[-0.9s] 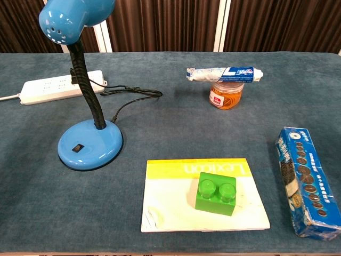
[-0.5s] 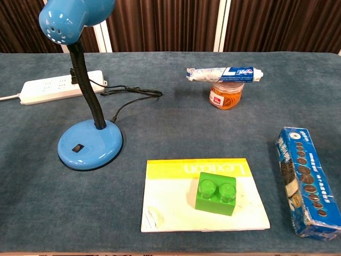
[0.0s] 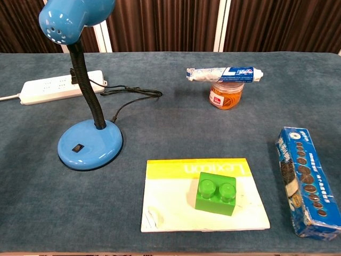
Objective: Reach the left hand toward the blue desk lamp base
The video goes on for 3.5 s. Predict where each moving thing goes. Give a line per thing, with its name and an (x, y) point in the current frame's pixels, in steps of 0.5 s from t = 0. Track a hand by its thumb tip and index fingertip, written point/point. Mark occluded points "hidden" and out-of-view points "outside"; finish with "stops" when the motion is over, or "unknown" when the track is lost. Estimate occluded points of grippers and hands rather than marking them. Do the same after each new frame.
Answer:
left robot hand: outside outside (0, 140)/(23, 100) (22, 168)/(57, 134) (40, 175)/(75, 145) (46, 176)/(79, 147) (49, 177)/(79, 148) (51, 177)/(82, 147)

